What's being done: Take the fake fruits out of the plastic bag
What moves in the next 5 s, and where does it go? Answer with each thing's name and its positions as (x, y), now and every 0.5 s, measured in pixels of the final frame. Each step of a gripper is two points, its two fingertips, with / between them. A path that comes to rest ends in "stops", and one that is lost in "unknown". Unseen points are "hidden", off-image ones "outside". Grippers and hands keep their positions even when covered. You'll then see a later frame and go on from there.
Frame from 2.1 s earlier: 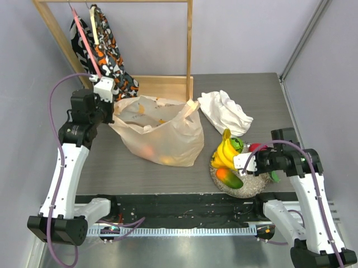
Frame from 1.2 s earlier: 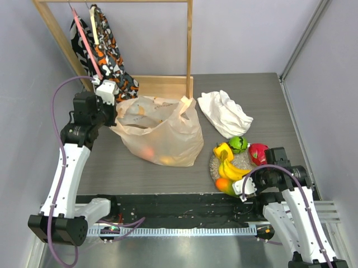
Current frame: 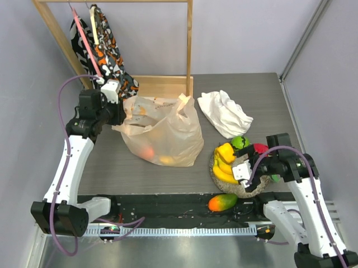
translucent plastic bag: (162, 131) (162, 131) (162, 131) (162, 131) (162, 131) (162, 131) (161, 133) (162, 135) (162, 138) stops
yellow banana bunch: (227, 169) (230, 168) (229, 168) (229, 168) (228, 165) (227, 161) stops
orange-green mango: (223, 203) (223, 203) (225, 201) (229, 196) (231, 189) (231, 184) stops
robot's left gripper: (120, 114)/(126, 115) (115, 115)/(126, 117) (112, 115)/(124, 117) (113, 115)/(124, 117) (114, 117)/(126, 119) (116, 117)/(127, 118) (121, 119)/(123, 119) (125, 125)/(125, 125) (127, 127)/(127, 127) (130, 131)/(130, 131) (132, 132)/(132, 132)
robot's right gripper: (238, 177)/(232, 155) (226, 205)/(215, 188) (223, 205)/(217, 192) (230, 199)/(225, 189) (230, 193)/(227, 182) (231, 190)/(229, 175) (215, 166)/(216, 148) (152, 128)/(155, 118) (169, 135)/(172, 126) (198, 150)/(200, 134) (168, 138)/(169, 132)

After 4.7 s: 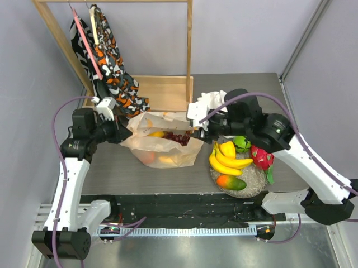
translucent plastic bag: (163, 139) (164, 141) (163, 141) (163, 141) (164, 141) (163, 141) (164, 141) (162, 140) (160, 146) (158, 154) (159, 153)
dark red grapes: (177, 139) hidden (177, 139) hidden (177, 139) (177, 139) (177, 139) (175, 139) (172, 143) (169, 147) (169, 147)
robot's left gripper: (131, 132)/(131, 132) (129, 131)/(129, 131) (130, 132)/(130, 132) (129, 132)/(129, 132) (129, 132)/(129, 132) (129, 132)/(129, 132) (127, 132)/(127, 132) (126, 132)/(126, 132) (126, 137)/(126, 137) (119, 147)/(119, 147) (120, 144)/(120, 144)
robot's right gripper: (188, 135)/(189, 122) (177, 154)/(178, 150) (177, 181)/(177, 174) (164, 163)/(163, 141) (165, 165)/(165, 158) (152, 182)/(151, 177) (166, 169)/(166, 149) (167, 146)/(167, 141) (158, 185)/(158, 185) (163, 171)/(158, 157) (157, 157)/(157, 155)

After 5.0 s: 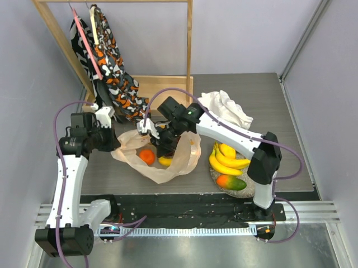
translucent plastic bag: (159, 153) (159, 151) (158, 149) (158, 147) (157, 146) (155, 146) (153, 138) (152, 132) (158, 134) (162, 135) (162, 135)
yellow lemon: (157, 139) (156, 138) (156, 137) (156, 141) (158, 146) (159, 148) (160, 138) (161, 129) (172, 135) (180, 140) (181, 139)
round orange: (147, 157) (147, 157) (147, 157) (147, 157) hidden (144, 160) (143, 155) (143, 151) (144, 150) stops
dark red grapes: (169, 147) (168, 147) (166, 148) (166, 149) (166, 152) (161, 163) hidden hidden hidden (167, 145) (167, 145)
robot's left gripper: (120, 144)/(120, 144) (123, 146)/(123, 146) (124, 146)/(124, 146) (125, 145)/(125, 145) (124, 138)/(124, 138) (121, 124)/(121, 124) (121, 119)/(121, 119) (121, 120)/(124, 120) (128, 134)/(128, 134) stops
robot's right gripper: (157, 157)/(157, 155) (149, 147)/(150, 144) (147, 139)/(153, 125) (152, 141)/(156, 128) (150, 147)/(153, 133) (154, 154)/(154, 142) (141, 104)/(144, 100) (152, 130)/(159, 130) (167, 140)/(179, 136) (176, 136)/(188, 129) (175, 141)/(187, 133)

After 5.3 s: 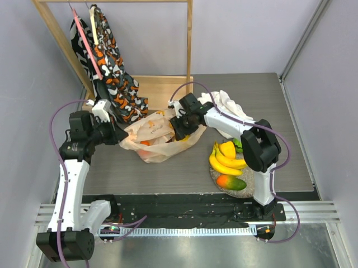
yellow lemon: (182, 138) (181, 139) (181, 141) (181, 140) (183, 139) (184, 138) (212, 147) (247, 162) (255, 179) (255, 179) (253, 177)
robot's right gripper: (178, 139)/(185, 134) (180, 138)/(187, 132) (175, 144)/(185, 134) (177, 145)/(189, 135) (175, 144)/(188, 136) (177, 145)/(188, 139) (184, 130)/(194, 119) (241, 169)/(248, 154) (254, 190)/(253, 174) (255, 185)/(253, 164) (200, 122)/(205, 105)

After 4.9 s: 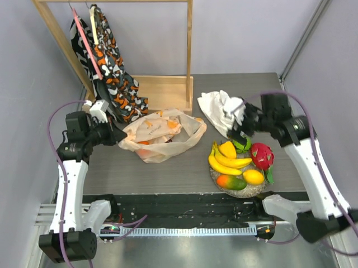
translucent plastic bag: (162, 135) (160, 137) (149, 140) (147, 152) (147, 156) (146, 155) (146, 153) (145, 152) (149, 150) stops
round orange: (143, 147) (140, 149) hidden (134, 154) (134, 153) (135, 152) (134, 151) (134, 151) (141, 147) (200, 148) (238, 150)
dark red grapes: (167, 145) (166, 145) hidden (155, 162) (154, 162) (154, 162) (155, 160) (156, 160) (158, 161) stops
robot's left gripper: (126, 134)/(126, 134) (125, 136)/(125, 136) (121, 138)/(121, 138) (118, 139)/(118, 139) (118, 138)/(118, 138) (118, 133)/(118, 133) (119, 133)/(119, 133) (119, 134)/(119, 134) (120, 133)/(120, 133) stops
robot's right gripper: (227, 136)/(233, 116) (161, 135)/(165, 126) (147, 169)/(149, 160) (143, 166)/(146, 154) (135, 157)/(139, 148) (134, 163)/(138, 153) (136, 150)/(147, 139) (130, 154)/(139, 145) (139, 152)/(145, 140) (189, 148)/(190, 132) (243, 155)/(242, 141)

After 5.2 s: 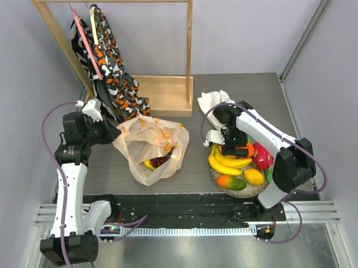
translucent plastic bag: (152, 149) (151, 149) (152, 149) (152, 150) (149, 152) (150, 150) (152, 146) (147, 148) (142, 151) (136, 146) (131, 143)
dark red grapes: (160, 160) (160, 160) (160, 160) (160, 160) (160, 160) (163, 158) (168, 155) (162, 157) (151, 162) (146, 158) (142, 156)
small yellow fruit: (149, 165) (149, 165) (149, 165) (149, 165) (150, 165) (150, 166) hidden (150, 159) (140, 164) (135, 157) (131, 151)
robot's left gripper: (120, 131)/(120, 131) (119, 131)/(119, 131) (120, 130)/(120, 130) (121, 132)/(121, 132) (118, 135)/(118, 135) (114, 138)/(114, 138) (109, 139)/(109, 139) (108, 134)/(108, 134) (110, 133)/(110, 133) (108, 123)/(108, 123) (112, 127)/(112, 127)
robot's right gripper: (245, 156)/(243, 142) (243, 154)/(241, 135) (233, 149)/(232, 130) (178, 125)/(181, 113) (147, 170)/(146, 164) (148, 161)/(149, 151) (166, 151)/(166, 140) (158, 145)/(159, 138) (144, 157)/(144, 153) (145, 156)/(145, 153) (140, 137)/(140, 133)

